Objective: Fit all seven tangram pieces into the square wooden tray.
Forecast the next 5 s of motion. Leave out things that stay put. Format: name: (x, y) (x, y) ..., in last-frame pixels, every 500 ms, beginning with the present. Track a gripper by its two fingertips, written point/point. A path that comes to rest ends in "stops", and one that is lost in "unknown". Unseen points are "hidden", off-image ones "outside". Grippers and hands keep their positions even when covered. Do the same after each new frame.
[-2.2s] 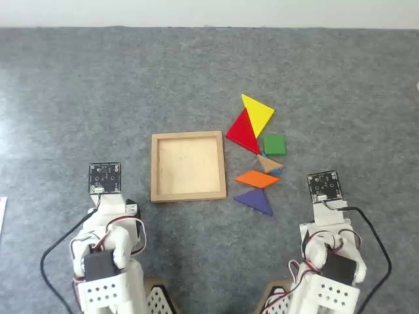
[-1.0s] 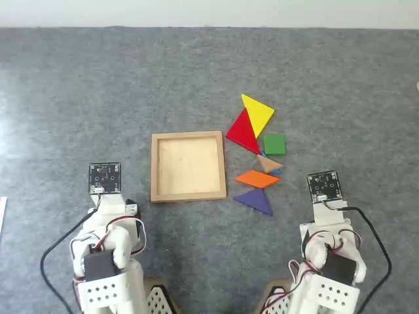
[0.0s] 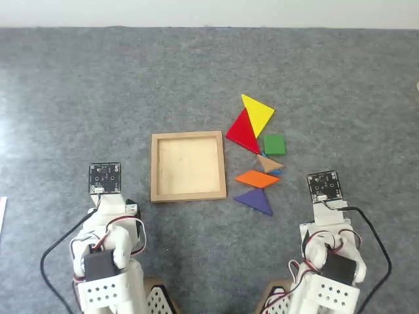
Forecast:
right gripper: (314, 226)/(321, 224) (305, 225)/(312, 222) (296, 223)/(302, 220) (288, 222)/(294, 218) (288, 214)/(294, 210) (272, 186)/(279, 182) (246, 150)/(253, 146) (231, 137)/(242, 132) (225, 135)/(242, 127) (226, 138)/(251, 125) (228, 139)/(255, 121)

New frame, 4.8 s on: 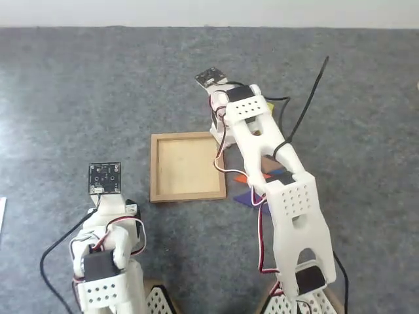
square wooden tray: (188, 167) (188, 167) (187, 167) (184, 167) (183, 167) (183, 167) (183, 167) (183, 167) (184, 167) (183, 168) (181, 173)
large red triangle: (244, 132) (244, 132) (241, 132) (235, 132) (231, 132) (231, 132) (231, 132) (231, 132) (231, 132) (233, 133) (235, 135)
right gripper: (227, 139)/(255, 122) (230, 141)/(255, 119) (229, 143)/(252, 120) (227, 143)/(250, 122) (235, 139)/(257, 122) (219, 134)/(242, 120) (208, 130)/(231, 119) (211, 132)/(236, 122) (212, 132)/(237, 122) (215, 133)/(241, 124) (219, 135)/(242, 122)

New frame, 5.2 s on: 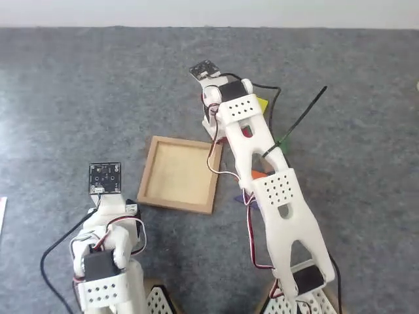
square wooden tray: (181, 175) (180, 182) (180, 182) (176, 188) (174, 191) (181, 179) (174, 170) stops
large red triangle: (235, 137) (240, 145) stops
small brown triangle: (269, 164) (276, 164) (280, 165) (281, 165) (281, 165) (281, 165) (281, 165) (281, 165) hidden (281, 165) (281, 165)
right gripper: (221, 136)/(242, 121) (222, 138)/(241, 121) (213, 142)/(229, 124) (206, 152)/(218, 132) (203, 158)/(211, 138) (204, 146)/(209, 127) (200, 142)/(203, 124) (218, 138)/(229, 120) (232, 141)/(251, 120) (223, 152)/(243, 131) (222, 155)/(240, 134)

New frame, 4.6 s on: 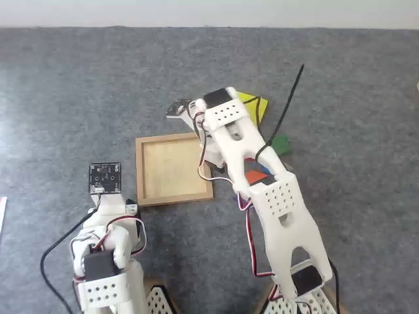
large red triangle: (242, 147) (242, 147) (242, 147) (242, 147) (241, 146) (239, 145) (237, 144) (236, 142) (236, 140) (236, 138) (236, 136)
right gripper: (220, 156)/(238, 134) (222, 155)/(241, 134) (226, 154)/(245, 132) (230, 152)/(250, 131) (228, 152)/(248, 131) (222, 152)/(241, 133) (215, 152)/(234, 135) (217, 150)/(234, 134) (220, 148)/(235, 131) stops

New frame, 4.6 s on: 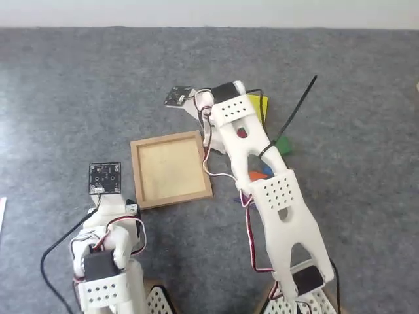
large red triangle: (236, 137) (236, 136) (236, 135) (236, 134) (236, 132) (237, 131) (238, 129) (239, 127) stops
right gripper: (223, 145)/(237, 128) (220, 145)/(234, 129) (216, 146)/(232, 129) (214, 145)/(231, 129) (215, 143)/(232, 128) (215, 142)/(233, 127) (208, 141)/(225, 126) (198, 141)/(214, 126) (224, 135)/(241, 119) stops

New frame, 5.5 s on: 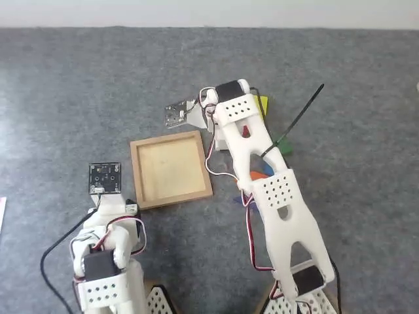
large red triangle: (238, 132) (233, 158) (233, 158) (233, 158) (233, 158) (233, 159) (233, 159) (234, 158) (237, 157) (242, 156) (244, 155)
right gripper: (232, 143)/(239, 122) (240, 158)/(245, 135) (231, 154)/(246, 139) (221, 150)/(247, 142) (225, 142)/(253, 140) (227, 140)/(254, 141) (222, 145)/(249, 145) (223, 145)/(250, 144) (226, 147)/(252, 142) (228, 149)/(254, 139) (230, 147)/(255, 135)

